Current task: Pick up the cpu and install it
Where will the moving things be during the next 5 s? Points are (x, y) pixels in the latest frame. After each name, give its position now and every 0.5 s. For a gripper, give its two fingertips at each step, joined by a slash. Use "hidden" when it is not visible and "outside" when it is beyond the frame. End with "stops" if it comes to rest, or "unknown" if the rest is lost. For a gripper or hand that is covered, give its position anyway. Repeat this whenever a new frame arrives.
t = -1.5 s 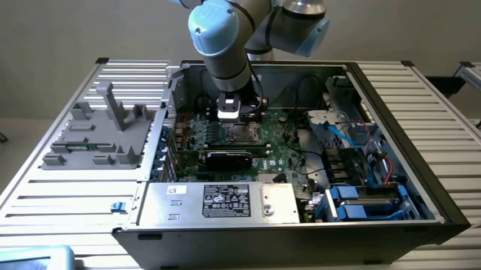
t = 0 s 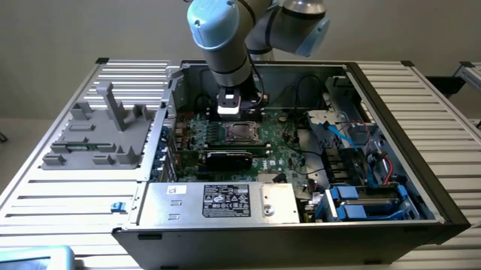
gripper: (247, 116)/(248, 116) (247, 111)/(248, 111) (246, 109)/(246, 109) (244, 110)/(244, 110) (242, 112)/(242, 112) (242, 112)/(242, 112) (241, 110)/(242, 110) (241, 109)/(241, 109) (240, 109)/(240, 109) (238, 111)/(239, 111) (237, 114)/(237, 114)

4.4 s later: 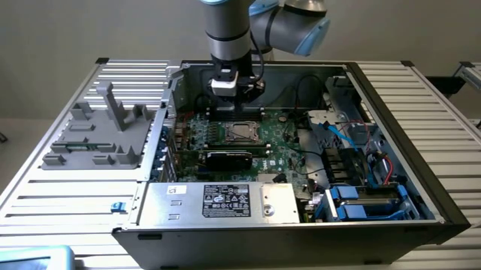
gripper: (239, 111)/(239, 111) (237, 114)/(237, 114) (235, 116)/(235, 116) (235, 116)/(235, 116) (234, 114)/(234, 114) (232, 113)/(232, 113) (229, 115)/(229, 115) (228, 116)/(228, 116) (227, 116)/(227, 116) (226, 115)/(226, 115) (224, 112)/(224, 112)

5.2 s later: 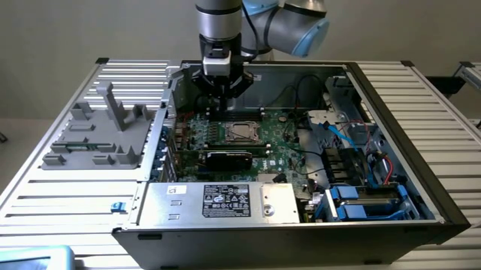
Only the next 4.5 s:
gripper: (224, 110)/(224, 110) (224, 109)/(225, 109) (228, 110)/(228, 110) (226, 114)/(227, 114) (226, 117)/(226, 117) (227, 117)/(227, 117) (226, 118)/(226, 118) (226, 121)/(227, 121) stops

